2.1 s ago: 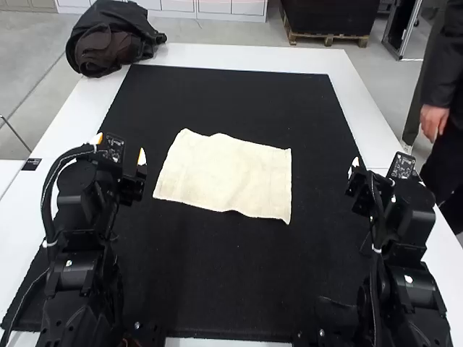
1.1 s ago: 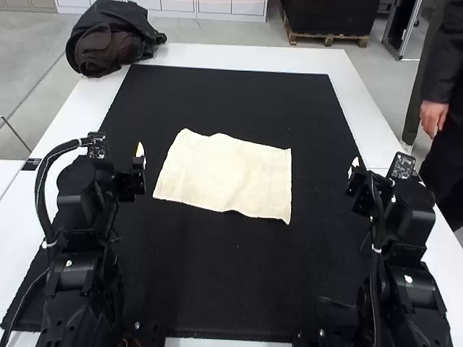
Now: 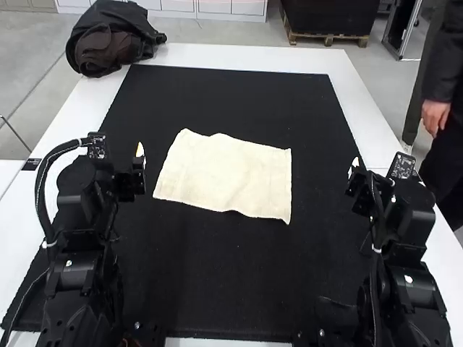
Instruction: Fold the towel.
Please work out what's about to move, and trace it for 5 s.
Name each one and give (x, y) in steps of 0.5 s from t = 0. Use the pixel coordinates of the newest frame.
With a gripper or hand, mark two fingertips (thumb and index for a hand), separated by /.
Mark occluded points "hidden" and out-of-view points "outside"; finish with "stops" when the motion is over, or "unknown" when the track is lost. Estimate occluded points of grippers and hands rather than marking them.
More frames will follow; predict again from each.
human hand: (443, 129)/(435, 138) (443, 130)/(436, 138) (445, 132)/(438, 140) (444, 131)/(436, 140) (441, 130)/(434, 139) (441, 130)/(433, 138) (442, 131)/(434, 139) (443, 131)/(435, 139) (443, 130)/(435, 139) (439, 128)/(429, 136) (418, 119)/(400, 124)
robot's left gripper: (103, 149)/(140, 146) (103, 149)/(140, 146) (103, 149)/(140, 146) (103, 149)/(140, 146) (103, 149)/(140, 146) (102, 145)/(140, 145) (93, 136)/(134, 137) (76, 108)/(121, 108) (94, 45)/(132, 49) (128, 109)/(158, 109) (147, 130)/(173, 130)
robot's right gripper: (358, 159)/(395, 169) (358, 159)/(395, 169) (358, 159)/(395, 169) (358, 159)/(395, 169) (358, 159)/(395, 169) (359, 158)/(395, 170) (357, 151)/(395, 156) (359, 120)/(403, 110) (348, 69)/(383, 65) (333, 104)/(363, 103) (304, 146)/(330, 146)

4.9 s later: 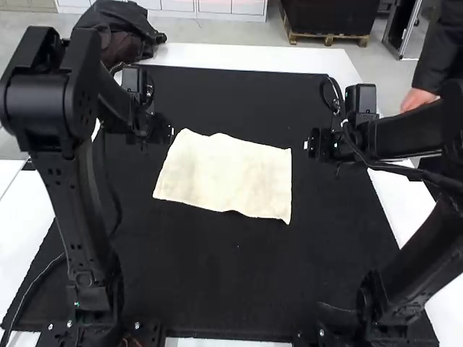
human hand: (422, 121)/(405, 127) (400, 107)/(381, 114) (405, 89)/(385, 99) (403, 82)/(384, 93) (399, 84)/(381, 94) (400, 84)/(382, 94) (400, 84)/(382, 94) (400, 84)/(381, 94) (401, 85)/(382, 96) (402, 88)/(382, 100) (405, 95)/(383, 107)
robot's left gripper: (144, 129)/(171, 129) (152, 137)/(177, 137) (159, 137)/(183, 137) (161, 137)/(184, 139) (162, 140)/(185, 142) (162, 140)/(185, 142) (175, 140)/(176, 140) (176, 140)/(176, 140) (176, 131)/(176, 131) (173, 125)/(173, 125) (168, 123)/(168, 123)
robot's right gripper: (307, 142)/(333, 141) (289, 157)/(313, 158) (280, 153)/(303, 155) (278, 157)/(300, 158) (275, 153)/(297, 155) (275, 150)/(296, 152) (287, 155)/(289, 155) (288, 154)/(288, 154) (293, 141)/(293, 141) (296, 134)/(296, 134) (300, 134)/(300, 134)

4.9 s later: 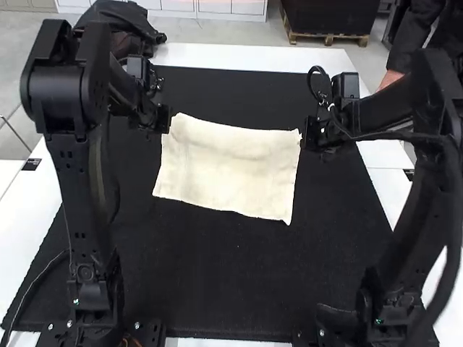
cream towel: (229, 166) (228, 175) (226, 184) (227, 192) (226, 194) (226, 194) (226, 194) (225, 194) (225, 194) (224, 194) (226, 188)
robot's left gripper: (169, 123)/(169, 123) (165, 129)/(165, 129) (163, 144)/(163, 144) (161, 168)/(161, 168) (145, 176)/(173, 178) (143, 150)/(171, 151) (143, 152)/(171, 153) (142, 148)/(170, 149) stops
robot's right gripper: (300, 135)/(300, 135) (300, 144)/(300, 144) (300, 167)/(300, 167) (299, 184)/(299, 184) (292, 196)/(314, 198) (291, 194)/(314, 197) (278, 189)/(300, 191) (278, 194)/(300, 196) (289, 193)/(289, 193) (286, 193)/(286, 193) (281, 161)/(281, 161)

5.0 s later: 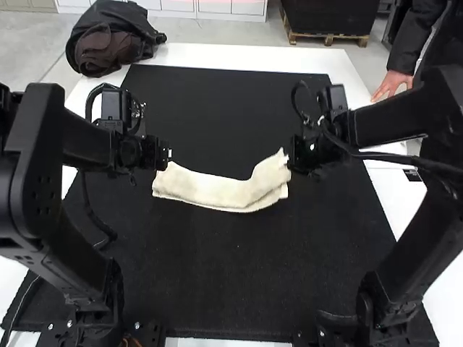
cream towel: (226, 188) (224, 185) (216, 182) (208, 181) (199, 180) (189, 179) (184, 182) stops
robot's left gripper: (141, 149)/(170, 149) (137, 142)/(167, 141) (132, 141)/(162, 138) (113, 133)/(144, 127) (100, 143)/(132, 134) (101, 143)/(133, 134) (101, 144)/(133, 134) (101, 146)/(133, 136) (101, 144)/(133, 135) (101, 142)/(133, 133) (102, 139)/(134, 130)
robot's right gripper: (281, 161)/(281, 161) (269, 147)/(269, 147) (244, 139)/(244, 139) (221, 140)/(221, 140) (196, 139)/(196, 139) (178, 140)/(178, 140) (161, 139)/(172, 140) (173, 112)/(173, 112) (185, 135)/(185, 135) (177, 157)/(177, 157) (175, 168)/(175, 168)

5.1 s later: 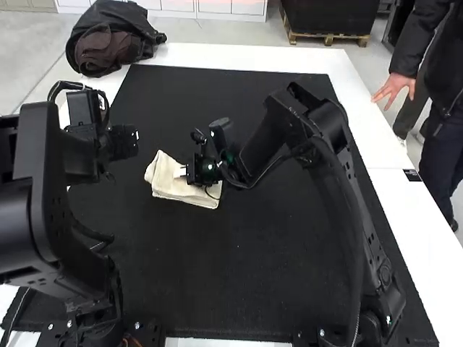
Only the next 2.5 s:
human hand: (412, 100)/(385, 111) (412, 100)/(385, 111) (411, 99)/(385, 110) (411, 99)/(385, 109) (396, 103)/(378, 109) (397, 102)/(382, 106)
robot's left gripper: (102, 139)/(134, 130) (103, 140)/(135, 131) (100, 110)/(132, 101) (102, 36)/(139, 30) outside outside
robot's right gripper: (174, 170)/(174, 170) (172, 179)/(172, 179) (187, 77)/(187, 77) outside outside (434, 1)/outside

